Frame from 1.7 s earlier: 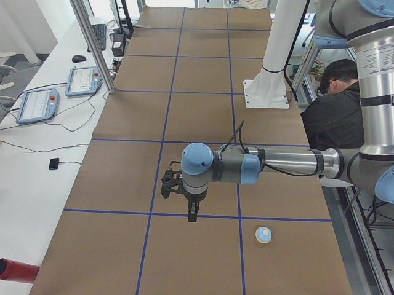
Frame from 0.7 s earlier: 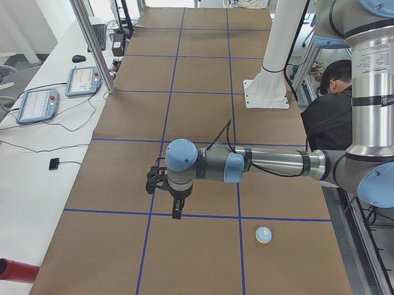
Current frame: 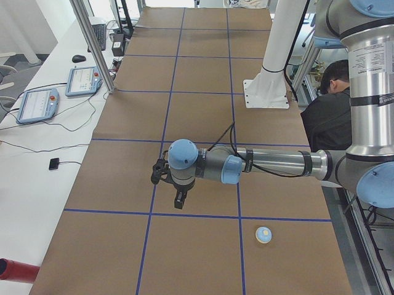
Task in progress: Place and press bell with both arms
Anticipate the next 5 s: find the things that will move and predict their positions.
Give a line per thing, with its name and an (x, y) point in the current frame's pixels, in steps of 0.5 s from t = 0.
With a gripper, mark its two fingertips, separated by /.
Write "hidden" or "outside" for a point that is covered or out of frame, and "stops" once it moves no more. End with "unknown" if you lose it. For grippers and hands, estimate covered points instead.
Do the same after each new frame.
robot's left gripper: (181, 204)/(187, 183) (210, 218)/(215, 197) (238, 232)/(241, 211) (254, 240)/(256, 220) (261, 246)/(263, 225) (262, 244)/(264, 224) (264, 244)/(266, 223) (264, 244)/(266, 223) (264, 245)/(266, 224) (264, 245)/(266, 225) (264, 243)/(266, 228)

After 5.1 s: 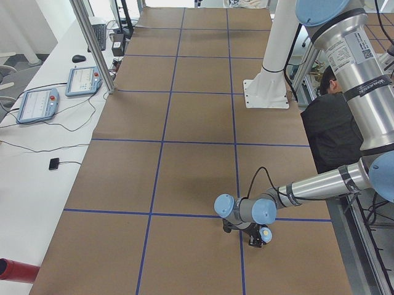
small blue bell: (264, 235) (257, 217) (251, 198) (224, 163) (195, 125) (185, 105) (182, 93) (182, 91) (182, 91) (182, 91) hidden
robot's left gripper: (264, 243)/(266, 229) (264, 238)/(266, 224) (254, 209)/(256, 196) (219, 168)/(221, 157) (192, 130)/(193, 121) (182, 104)/(182, 97) (182, 97)/(182, 90) (184, 94)/(184, 88) (183, 96)/(183, 87) (172, 92)/(172, 82) (155, 97)/(157, 85)

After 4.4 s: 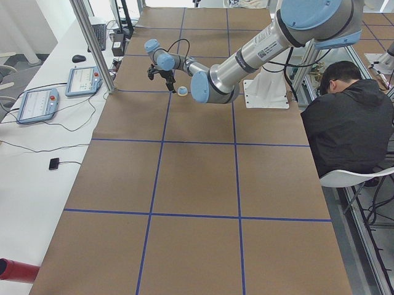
robot's left gripper: (175, 93)/(175, 84) (158, 94)/(160, 83) (144, 119)/(151, 105) (141, 168)/(151, 151) (158, 213)/(165, 190) (179, 233)/(184, 208) stops
robot's right gripper: (198, 10)/(195, 6) (195, 13)/(193, 9) (190, 21)/(189, 18) (185, 31)/(185, 27) (187, 48)/(187, 43) (186, 72)/(187, 64) (184, 85)/(184, 80) (182, 86)/(182, 86) (183, 87)/(183, 87) stops

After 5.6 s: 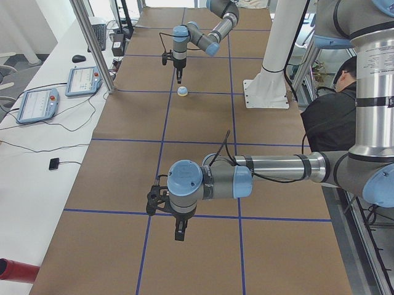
robot's left gripper: (181, 234)/(185, 209) (181, 230)/(182, 205) (178, 214)/(182, 192) (182, 206)/(186, 185) (191, 213)/(194, 191) (195, 216)/(196, 193) (199, 217)/(201, 194) stops
robot's right gripper: (179, 84)/(179, 84) (170, 68)/(171, 63) (171, 39)/(170, 33) (179, 17)/(178, 11) (193, 7)/(190, 2) (201, 5)/outside stops

